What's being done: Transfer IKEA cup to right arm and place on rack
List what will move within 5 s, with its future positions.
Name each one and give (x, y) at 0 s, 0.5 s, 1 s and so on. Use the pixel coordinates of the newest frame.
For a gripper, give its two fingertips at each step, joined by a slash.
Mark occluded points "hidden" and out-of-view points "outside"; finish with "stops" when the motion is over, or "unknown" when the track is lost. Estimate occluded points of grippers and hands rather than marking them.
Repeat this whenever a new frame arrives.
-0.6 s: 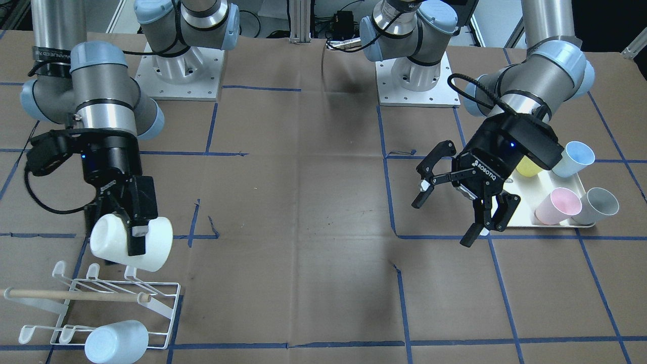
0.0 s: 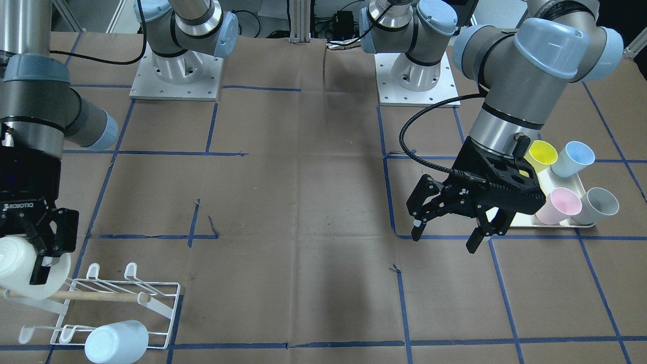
white cup: (28, 267) (19, 295) (10, 322) (4, 345) (16, 341) (28, 336) (40, 332) stops
robot's left gripper: (466, 249)/(416, 238) (461, 192)/(415, 186) (468, 145)/(422, 141) (469, 139)/(423, 137) (464, 138)/(418, 138) (468, 142)/(421, 140) stops
robot's right gripper: (37, 286)/outside outside outside outside (20, 358)/outside (18, 356)/outside (22, 352)/outside (7, 348)/outside (2, 312)/outside (63, 246)/(12, 243) (147, 185)/(98, 186)

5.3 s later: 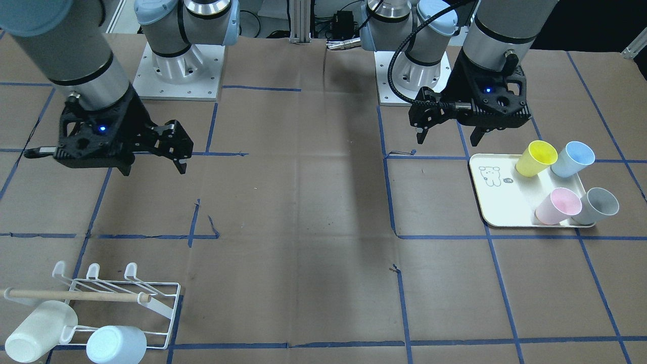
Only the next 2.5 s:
robot's right gripper: (184, 169)/(133, 170) (210, 156)/(158, 158) (197, 136)/(145, 138) (195, 122)/(143, 123) stops

